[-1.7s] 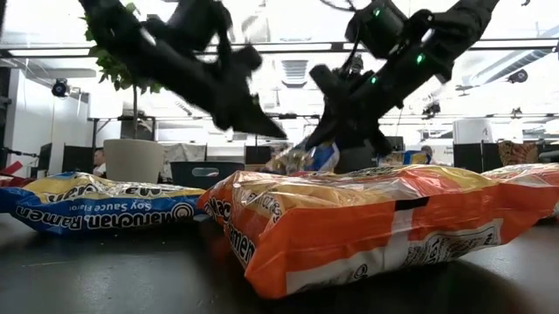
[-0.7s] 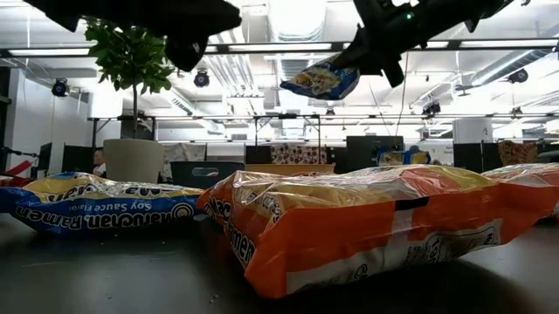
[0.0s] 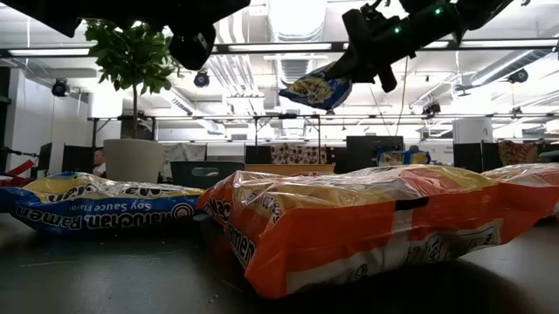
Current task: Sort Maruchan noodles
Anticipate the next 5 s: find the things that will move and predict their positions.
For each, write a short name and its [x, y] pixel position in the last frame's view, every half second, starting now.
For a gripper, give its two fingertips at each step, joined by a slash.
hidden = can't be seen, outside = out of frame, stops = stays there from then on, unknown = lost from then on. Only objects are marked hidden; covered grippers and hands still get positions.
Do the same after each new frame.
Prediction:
blue and yellow ramen packet: [318, 87] [327, 84] [335, 81] [347, 81] [362, 76] [357, 44] [331, 31] [301, 47] [302, 46] [303, 51] [303, 94]
left gripper: [250, 0]/[249, 3] [250, 0]/[249, 3] [251, 0]/[250, 3] [252, 0]/[250, 3] [267, 0]/[266, 6] [295, 9]/[298, 30] [308, 22]/[308, 47] [311, 26]/[306, 37] [310, 37]/[308, 40] [309, 44]/[307, 48] [307, 88]/[305, 92]
right gripper: [324, 75]/[330, 78] [332, 72]/[338, 75] [340, 69]/[346, 71] [350, 69]/[356, 72] [371, 65]/[376, 69] [373, 36]/[376, 40] [345, 23]/[347, 27] [308, 33]/[312, 37] [311, 34]/[314, 38] [319, 30]/[325, 43] [345, 20]/[347, 40]

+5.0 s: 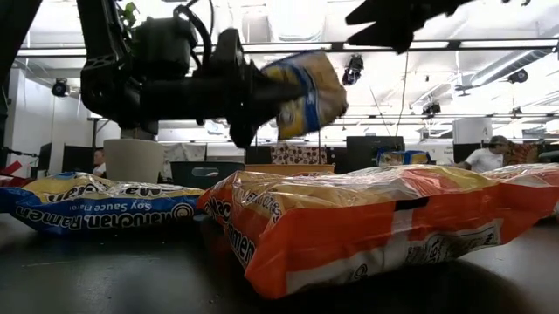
blue and yellow ramen packet: [303, 94] [319, 91] [324, 90] [328, 91] [338, 93] [355, 104] [372, 118] [390, 129] [403, 145] [403, 157] [396, 168]
left gripper: [307, 88]/[305, 92] [323, 87]/[321, 90] [328, 85]/[326, 88] [330, 86]/[328, 89] [326, 77]/[315, 97] [309, 60]/[302, 87] [289, 43]/[290, 72] [281, 36]/[285, 66] stops
right gripper: [345, 20]/[347, 40] [344, 11]/[340, 34] [328, 40]/[349, 45] [320, 62]/[335, 59] [329, 70]/[336, 67] [348, 85]/[354, 82] [368, 102]/[374, 100] [388, 116]/[394, 115] [398, 135]/[404, 134] [398, 153]/[404, 153] [390, 171]/[398, 172]

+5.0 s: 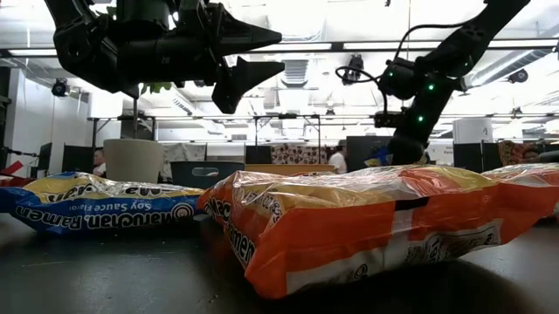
left gripper: [282, 36]/[286, 66] [281, 33]/[285, 66] [280, 30]/[285, 65] [279, 35]/[280, 73] [271, 57]/[271, 94] [266, 101]/[266, 129] [278, 146]/[272, 160] [266, 170]/[256, 178] [229, 153]/[225, 158] [218, 160]/[214, 166] [213, 177]/[208, 182]
right gripper: [390, 171]/[398, 172] [375, 133]/[381, 136] [359, 95]/[364, 100] [356, 62]/[358, 71] [356, 40]/[354, 54] [358, 37]/[354, 54] [358, 39]/[354, 55] [355, 44]/[351, 62] [347, 55]/[345, 79] [313, 104]/[320, 127] [286, 134]/[300, 153]

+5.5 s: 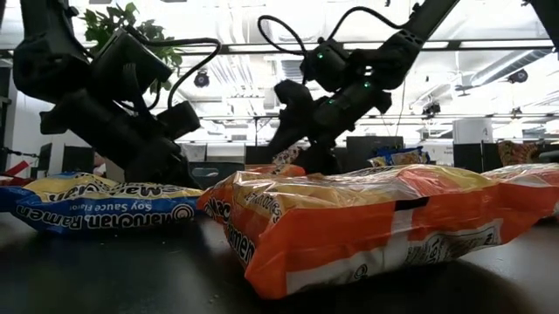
orange ramen packet: [252, 188] [250, 190] [247, 186] [245, 183] [244, 181] [244, 179] [240, 162] [263, 125] [318, 130] [319, 163] [320, 169]
left gripper: [208, 194]/[203, 198] [208, 194]/[203, 198] [208, 194]/[203, 198] [208, 194]/[203, 198] [208, 194]/[203, 198] [208, 194]/[203, 198] [226, 165]/[223, 171] [206, 106]/[203, 111] [206, 90]/[204, 94] stops
right gripper: [263, 158]/[283, 171] [253, 169]/[276, 180] [247, 165]/[270, 179] [245, 163]/[268, 177] [244, 163]/[265, 175] [245, 164]/[256, 168] [246, 144]/[256, 148] [266, 102]/[274, 106] [313, 113]/[320, 113] [312, 148]/[320, 147] [313, 151]/[325, 149]

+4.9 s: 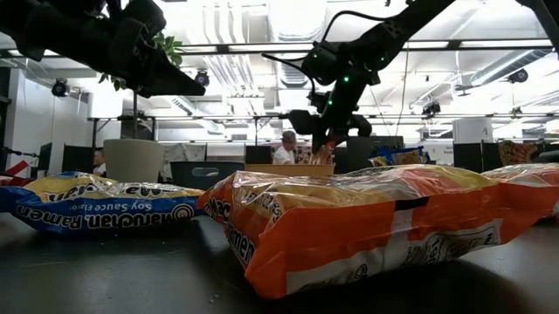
blue and yellow ramen packet: [100, 203] [100, 203] [100, 203] [100, 203] [100, 203] [101, 203] [104, 199] [107, 192] [146, 192] [185, 191] [219, 191]
left gripper: [206, 90]/[204, 94] [206, 90]/[204, 94] [203, 105]/[198, 112] [185, 107]/[169, 123] [162, 127]/[146, 133] [140, 173]/[133, 175] [139, 201]/[130, 203] [140, 205]/[129, 207] [175, 188]/[167, 191] [210, 171]/[204, 175] [233, 163]/[228, 167]
right gripper: [313, 154]/[325, 151] [315, 142]/[325, 140] [315, 118]/[322, 120] [323, 106]/[329, 109] [328, 87]/[331, 91] [328, 89]/[331, 93] [328, 89]/[331, 93] [328, 89]/[331, 93] [325, 100]/[329, 106] [322, 112]/[327, 119] [313, 124]/[320, 135]

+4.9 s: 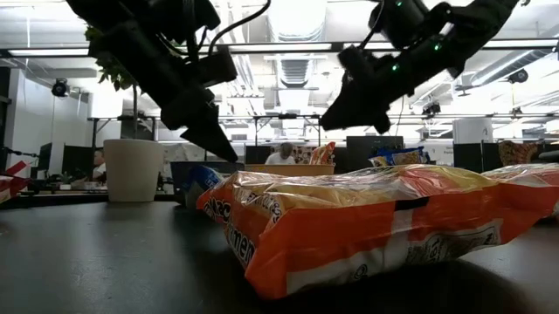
blue and yellow ramen packet: [217, 191] [227, 193] [229, 192] [226, 189] [224, 187] [236, 168] [267, 154] [325, 147] [384, 140] [410, 146] [416, 147]
left gripper: [238, 158]/[234, 162] [212, 182]/[206, 188] [200, 194]/[194, 201] [199, 198]/[194, 204] [198, 202]/[193, 208] [204, 152]/[200, 157] [208, 114]/[204, 119] [207, 93]/[204, 99] [206, 72]/[203, 78] [207, 71]/[204, 77] [209, 78]/[206, 85]
right gripper: [319, 121]/[325, 130] [288, 137]/[302, 156] [261, 152]/[280, 171] [239, 166]/[259, 179] [216, 180]/[238, 188] [233, 161]/[248, 167] [267, 148]/[277, 151] [325, 141]/[333, 143] [383, 135]/[389, 134] [411, 142]/[416, 140] [417, 144]/[422, 141]

